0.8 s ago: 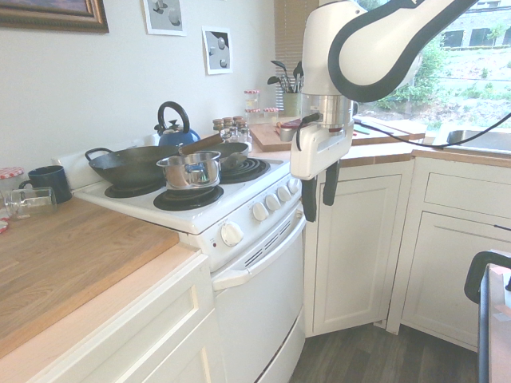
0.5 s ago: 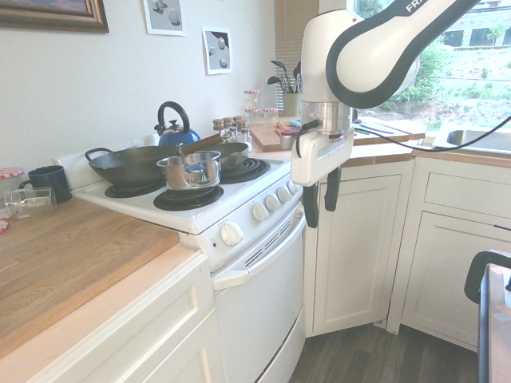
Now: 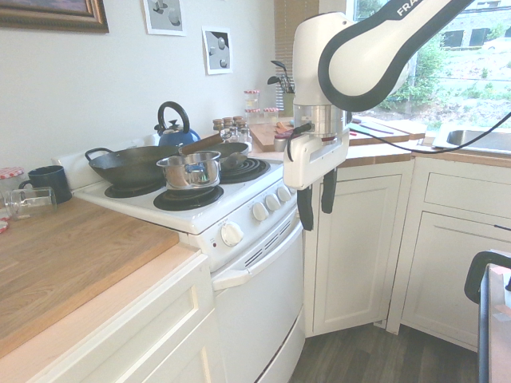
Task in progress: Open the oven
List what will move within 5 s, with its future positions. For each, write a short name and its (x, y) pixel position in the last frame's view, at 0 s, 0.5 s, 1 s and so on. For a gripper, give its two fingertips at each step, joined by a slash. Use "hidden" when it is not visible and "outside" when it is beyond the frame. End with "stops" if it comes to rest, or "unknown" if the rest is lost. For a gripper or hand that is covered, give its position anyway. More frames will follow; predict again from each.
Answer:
robot gripper: (308, 231)/(327, 213) (325, 227)/(344, 212) (335, 262)/(352, 246) (325, 261)/(341, 245) (305, 261)/(324, 247) (282, 252)/(306, 244) (263, 247)/(292, 244) (267, 255)/(298, 256) (268, 255)/(291, 257) (275, 257)/(293, 261) (289, 264)/(305, 269)

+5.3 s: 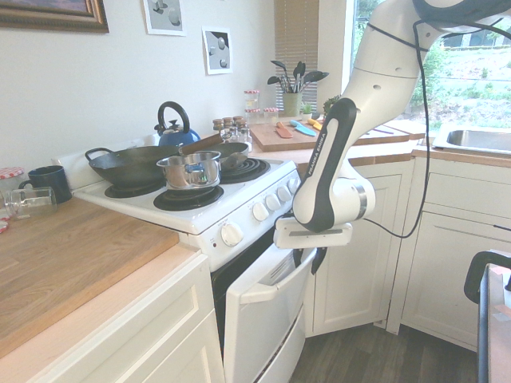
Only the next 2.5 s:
white oven door: (270, 305) (280, 311) (291, 317) stops
robot gripper: (297, 268)/(313, 274) (314, 284)/(331, 288) (332, 299)/(349, 302) (333, 298)/(349, 298) (322, 285)/(339, 282) (318, 286)/(343, 278)

